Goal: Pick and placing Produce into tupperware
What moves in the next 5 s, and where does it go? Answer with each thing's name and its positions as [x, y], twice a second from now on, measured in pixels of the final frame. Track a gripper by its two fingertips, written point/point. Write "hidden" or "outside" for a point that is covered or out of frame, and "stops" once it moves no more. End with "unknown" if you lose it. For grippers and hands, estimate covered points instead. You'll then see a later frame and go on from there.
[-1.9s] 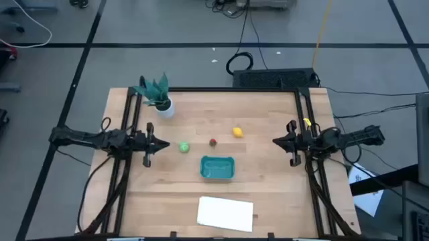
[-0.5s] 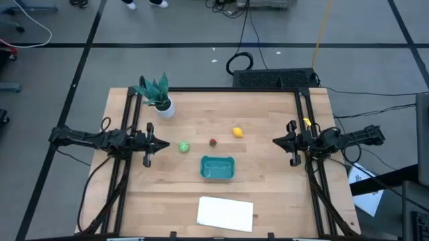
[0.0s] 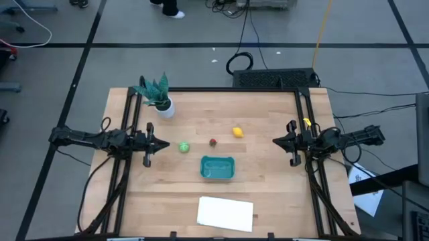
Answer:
robot's left gripper: [170, 144]/[170, 145] [170, 144]/[170, 145] [170, 144]/[170, 145] [170, 144]/[170, 145] [169, 143]/[169, 145] [168, 140]/[168, 142] [168, 141]/[168, 142] [162, 130]/[162, 131] [159, 119]/[160, 120] [160, 106]/[160, 107] [160, 96]/[161, 97]

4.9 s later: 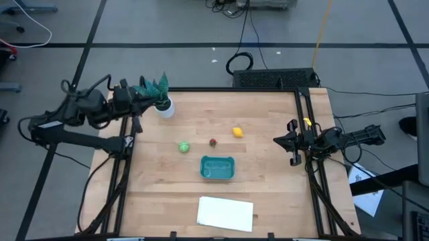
robot's left gripper: [159, 97]/[160, 98] [168, 96]/[169, 97] [181, 99]/[181, 101] [179, 102]/[180, 103] [181, 105]/[181, 106] [182, 112]/[182, 113] [182, 115]/[182, 116] [183, 124]/[183, 125] [180, 127]/[180, 129] [180, 127]/[180, 129] [180, 126]/[180, 136]

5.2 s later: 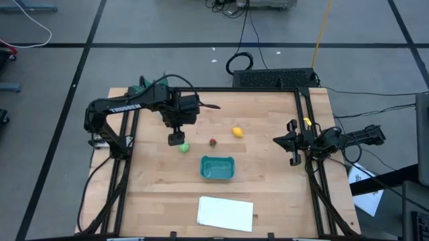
robot's left gripper: [179, 124]/[180, 138] [177, 122]/[178, 137] [184, 128]/[183, 143] [186, 136]/[187, 150] [187, 141]/[187, 155] [186, 139]/[186, 154] [184, 140]/[184, 154] [185, 140]/[185, 154] [186, 140]/[186, 154] [182, 139]/[182, 153] [182, 141]/[183, 155]

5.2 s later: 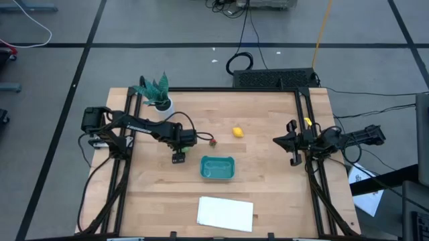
green toy cabbage: [184, 147] [184, 147] [184, 147] [184, 147] [184, 147] hidden [184, 138] [182, 134] [176, 125] [165, 116] [162, 116]
robot's left gripper: [182, 141]/[183, 155] [186, 141]/[183, 155] [187, 142]/[183, 155] [186, 145]/[183, 153] [188, 140]/[185, 150] [191, 135]/[188, 145] [189, 131]/[186, 141] [187, 130]/[185, 141] [182, 117]/[181, 128] [170, 110]/[169, 123] [160, 108]/[160, 121]

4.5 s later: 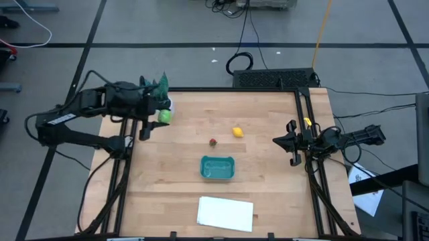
green toy cabbage: [165, 116] [162, 116] [160, 116] [162, 117] [166, 119] [174, 121] [182, 126] [192, 138] [201, 149] [209, 158] [214, 163]
robot's left gripper: [170, 110]/[169, 123] [160, 108]/[160, 121] [160, 110]/[161, 121] [167, 111]/[168, 122] [169, 113]/[171, 124] [175, 115]/[176, 125] [190, 121]/[189, 130] [203, 131]/[202, 140] [210, 147]/[209, 156] [210, 156]/[210, 164] [216, 161]/[214, 170]

